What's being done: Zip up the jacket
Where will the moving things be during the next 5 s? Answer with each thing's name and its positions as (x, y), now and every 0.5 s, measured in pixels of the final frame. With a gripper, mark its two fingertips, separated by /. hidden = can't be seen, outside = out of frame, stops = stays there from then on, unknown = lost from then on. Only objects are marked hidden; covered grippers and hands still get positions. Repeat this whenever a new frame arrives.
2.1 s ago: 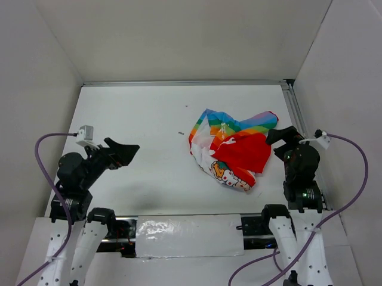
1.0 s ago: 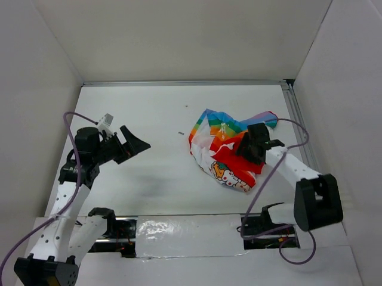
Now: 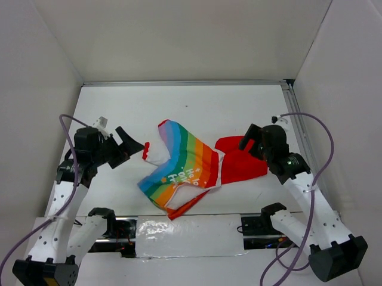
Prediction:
rainbow jacket with red hood: (197, 166) (197, 166) (197, 165) (202, 162) (249, 135) (223, 146) (208, 147) (201, 143) (200, 142) stops
robot's left gripper: (130, 156)/(144, 146) (148, 162)/(165, 154) (167, 173)/(185, 172) (177, 168)/(177, 168) (175, 164)/(175, 164) (175, 156)/(175, 156) (157, 158)/(174, 150) (148, 169)/(165, 161) (151, 176)/(167, 169) (153, 177)/(168, 170) (155, 183)/(172, 178)
robot's right gripper: (241, 142)/(259, 150) (252, 140)/(268, 151) (246, 145)/(260, 155) (248, 138)/(248, 138) (296, 94)/(296, 94) (232, 65)/(232, 65) (202, 119)/(220, 124) (223, 169)/(241, 175) (224, 163)/(224, 163) (208, 167)/(218, 170) (202, 178)/(219, 178)

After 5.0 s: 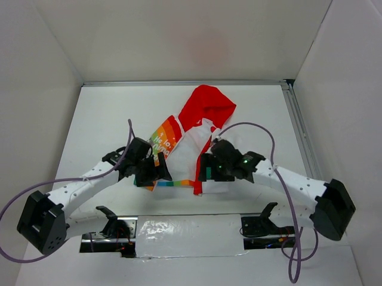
rainbow jacket with red hood: (198, 144) (198, 144) (198, 144) (193, 146) (194, 143) (199, 134) (202, 132) stops
robot's left gripper: (153, 184)/(171, 178) (143, 188)/(160, 178) (143, 190)/(160, 180) (145, 188)/(162, 179) (145, 187)/(162, 178) (147, 179)/(165, 171) stops
robot's right gripper: (199, 179)/(217, 179) (194, 183)/(202, 183) (197, 185)/(197, 185) (179, 176)/(179, 176) (189, 182)/(194, 182) (219, 162)/(223, 162) (208, 165)/(221, 164) (209, 170)/(220, 169) (210, 173)/(218, 171) (209, 168)/(220, 166) (208, 173)/(216, 171)

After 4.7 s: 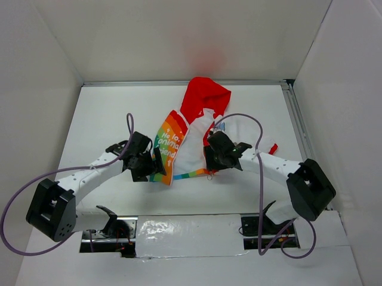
robot's left gripper: (148, 180)/(165, 173) (148, 180)/(165, 174) (148, 180)/(165, 174) (148, 180)/(165, 174) (149, 181)/(167, 175) (152, 183)/(170, 179) (153, 181)/(173, 180) (150, 180)/(167, 181) (159, 179)/(168, 179) (166, 182)/(167, 182) (179, 165)/(179, 165)
robot's right gripper: (208, 168)/(217, 166) (210, 173)/(214, 172) (208, 170)/(214, 169) (210, 172)/(213, 171) (208, 168)/(208, 168) (206, 165)/(206, 165) (207, 167)/(207, 167) (209, 170)/(209, 170) (210, 171)/(210, 171) (209, 172)/(209, 172) (202, 166)/(202, 166)

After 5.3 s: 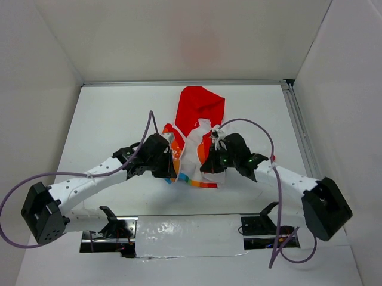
rainbow jacket with red hood: (202, 139) (196, 139) (192, 135) (194, 133) (195, 135) (195, 135) (194, 135) (194, 135) (195, 140) (196, 151) (196, 159)
robot's left gripper: (175, 176)/(176, 176) (170, 186)/(171, 186) (168, 180)/(168, 180) (175, 189)/(175, 189) (170, 191)/(171, 191) (170, 192)/(170, 192) (169, 192)/(169, 192) (167, 190)/(167, 190) (174, 173)/(174, 172) (183, 140)/(184, 140) (185, 145)/(185, 145)
robot's right gripper: (201, 169)/(201, 169) (192, 175)/(192, 175) (203, 161)/(203, 161) (207, 169)/(208, 169) (210, 175)/(216, 175) (212, 174)/(214, 174) (211, 173)/(211, 173) (212, 173)/(212, 173) (202, 152)/(202, 152) (200, 141)/(200, 141) (198, 144)/(198, 144)

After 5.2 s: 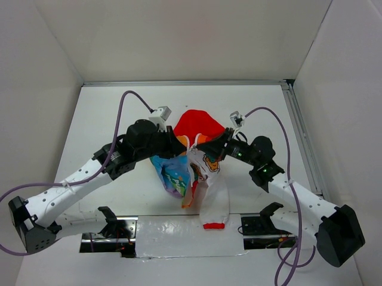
robot's right gripper: (197, 145)/(197, 145) (192, 147)/(192, 147) (198, 143)/(198, 143) (195, 148)/(195, 148) (193, 152)/(193, 152) (194, 150)/(194, 150) (194, 151)/(194, 151) (194, 154)/(194, 154) (193, 153)/(193, 153) stops

